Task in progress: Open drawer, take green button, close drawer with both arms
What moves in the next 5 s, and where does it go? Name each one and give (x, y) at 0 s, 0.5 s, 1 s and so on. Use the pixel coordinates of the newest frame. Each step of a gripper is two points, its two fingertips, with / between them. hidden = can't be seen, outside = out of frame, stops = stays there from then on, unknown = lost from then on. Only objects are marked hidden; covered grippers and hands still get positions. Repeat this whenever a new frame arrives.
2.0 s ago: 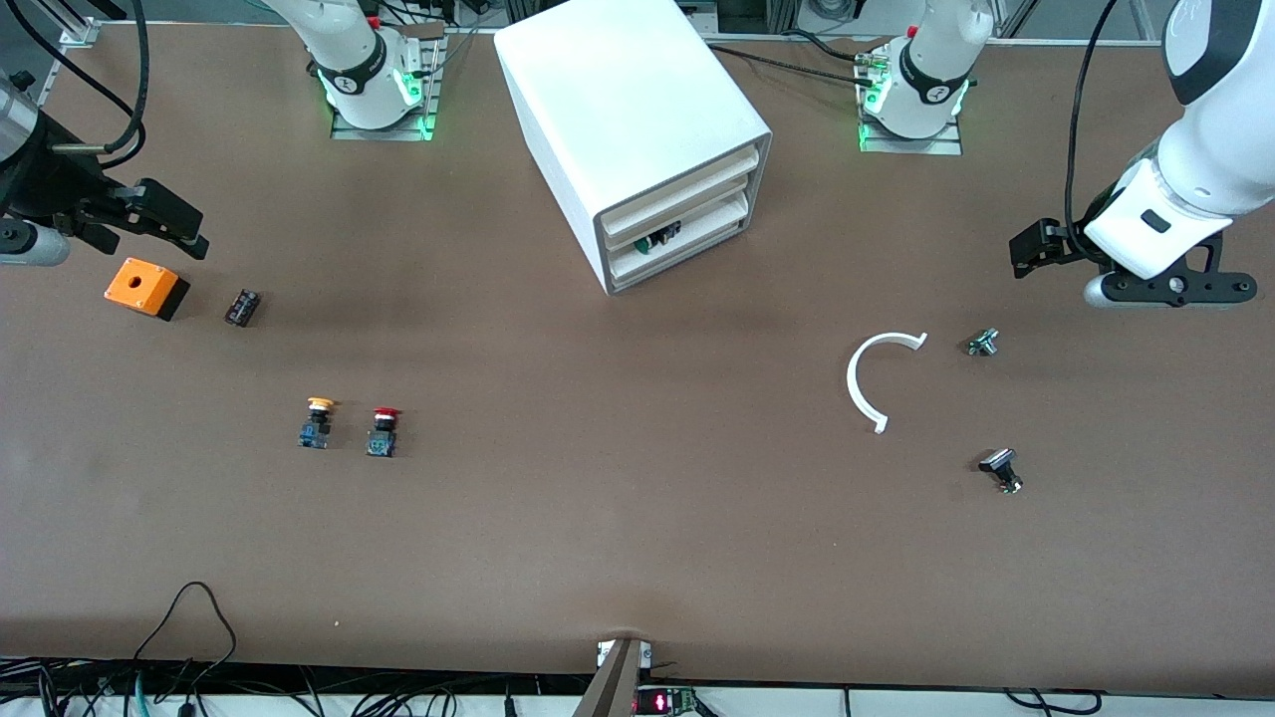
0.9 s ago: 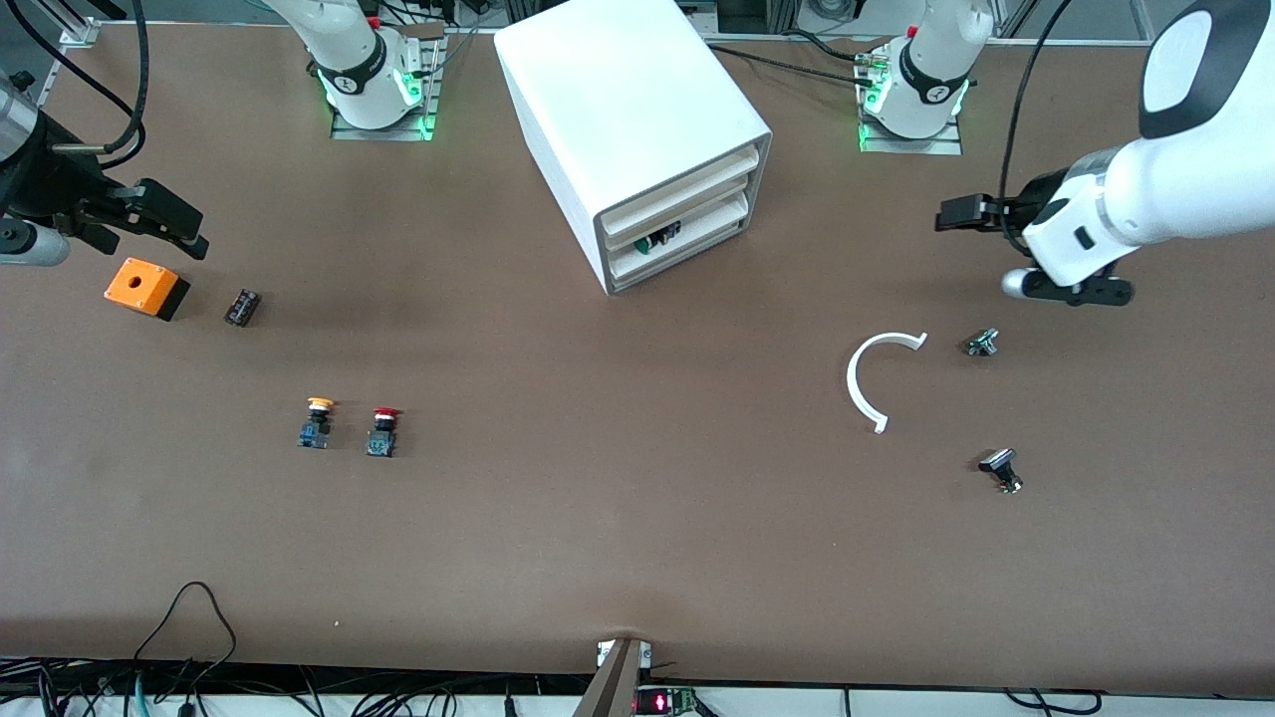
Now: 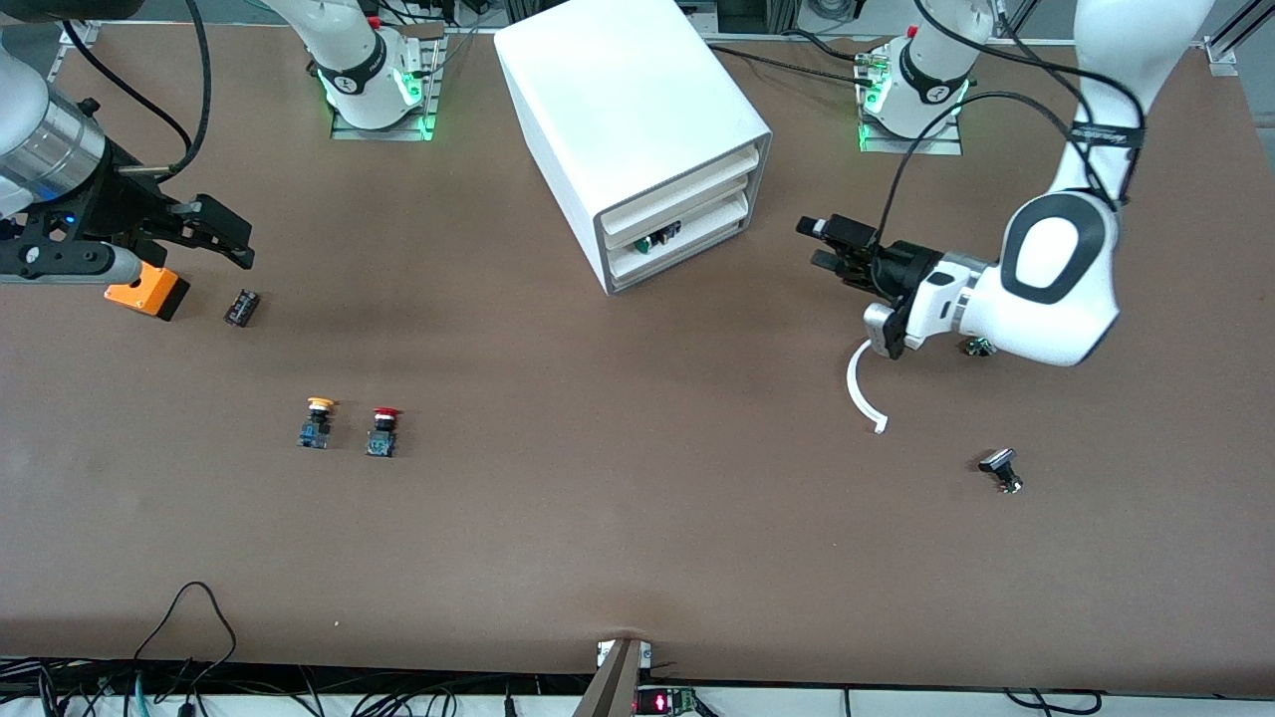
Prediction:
white bottom drawer: (661, 215) (661, 215) (661, 215) (661, 215) (661, 215) (665, 219) (677, 236) (696, 266) stops
green push button: (655, 237) (655, 237) (655, 237) (655, 237) (655, 237) (661, 244) (673, 269) (694, 305) stops
robot's left gripper: (798, 225)/(812, 256) (741, 234)/(739, 260) (721, 236)/(721, 262) (717, 236)/(716, 261) (699, 229)/(698, 240) (689, 225)/(689, 228) (704, 259)/(704, 262) (725, 299)/(725, 302) (747, 324)/(751, 341) (809, 352)/(831, 369) (862, 374)/(905, 380)
robot's right gripper: (167, 261)/(246, 263) (201, 274)/(277, 275) (261, 289)/(333, 291) (326, 300)/(395, 303) (353, 297)/(422, 300) (378, 317)/(448, 321) (416, 323)/(485, 328) (431, 345)/(501, 349) (495, 353)/(564, 360) (568, 341)/(631, 359) (625, 314)/(678, 346)

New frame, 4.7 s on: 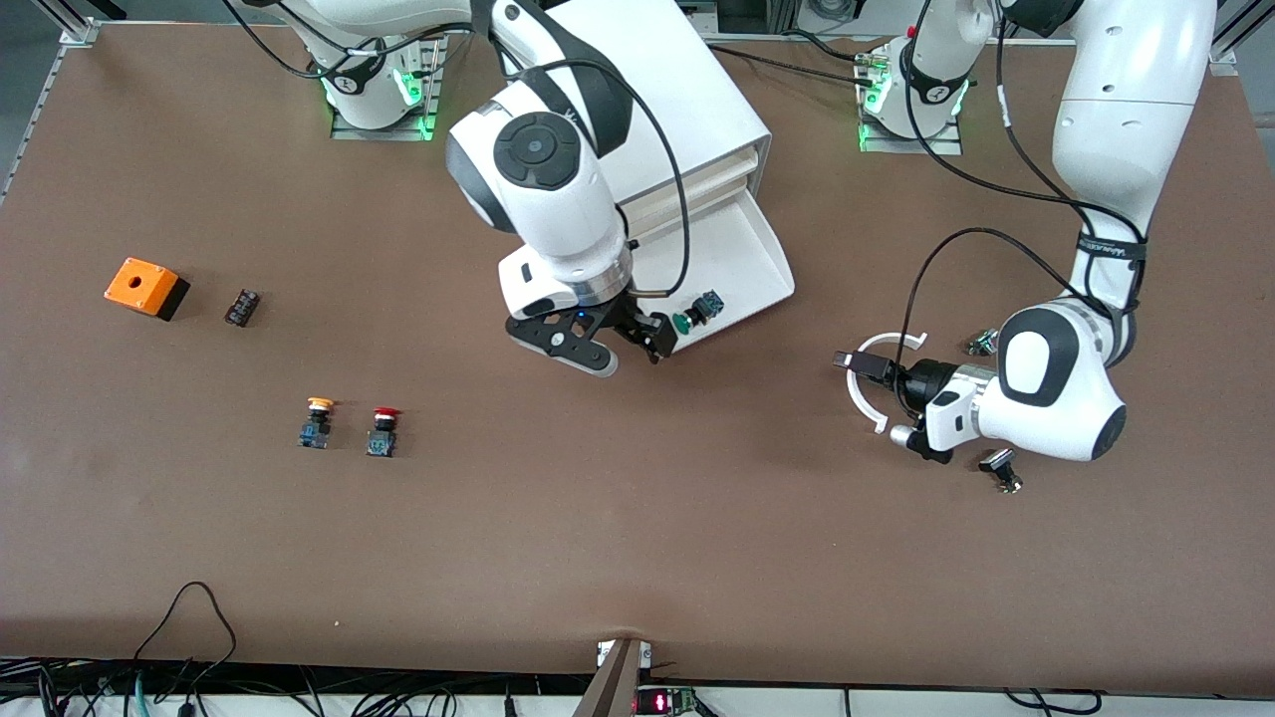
white bottom drawer: (699, 271) (699, 271) (699, 271) (699, 271) (699, 271) (699, 271) (699, 271) (699, 271) (699, 271) (680, 239) (663, 217)
green push button: (697, 311) (697, 311) (697, 311) (697, 311) (697, 311) (700, 307) (705, 299) (582, 360) (458, 421) (423, 441) (433, 439)
robot's left gripper: (834, 359)/(864, 375) (864, 384)/(913, 382) (895, 401)/(953, 400) (892, 402)/(949, 398) (890, 404)/(946, 400) (888, 417)/(943, 412) (883, 423)/(938, 416) (815, 421)/(864, 404) (740, 361)/(789, 349) (687, 306)/(735, 296) (665, 279)/(712, 269)
robot's right gripper: (595, 333)/(653, 356) (639, 306)/(687, 341) (660, 309)/(700, 347) (674, 302)/(711, 340) (682, 295)/(716, 331) (693, 301)/(708, 318) (697, 297)/(715, 313) (594, 348)/(618, 361) (448, 408)/(476, 413) (413, 432)/(437, 434) (426, 429)/(449, 430)

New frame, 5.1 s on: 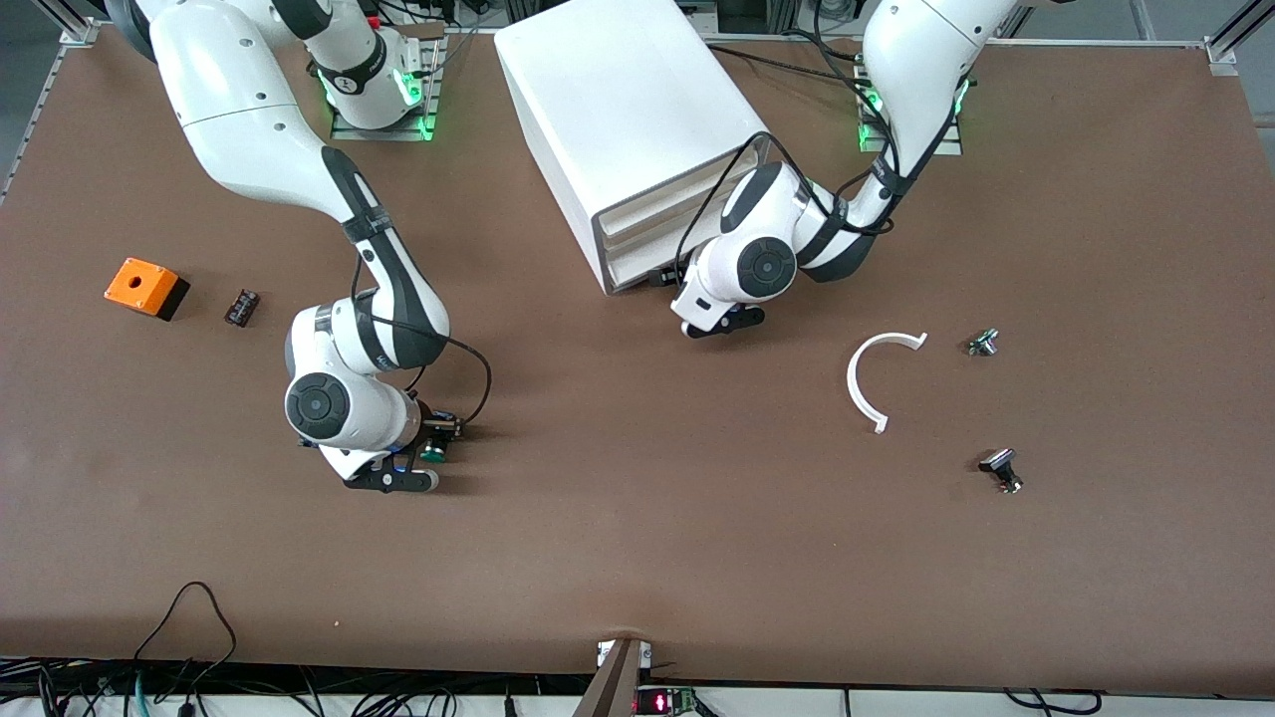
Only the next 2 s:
robot's left gripper: (661, 274)/(708, 264) (659, 282)/(706, 268) (731, 343)/(783, 327) (873, 330)/(942, 325) (1071, 294)/(1146, 294)
robot's right gripper: (423, 429)/(452, 431) (352, 450)/(409, 450) (271, 415)/(338, 415) (179, 330)/(254, 333) (127, 260)/(204, 266)

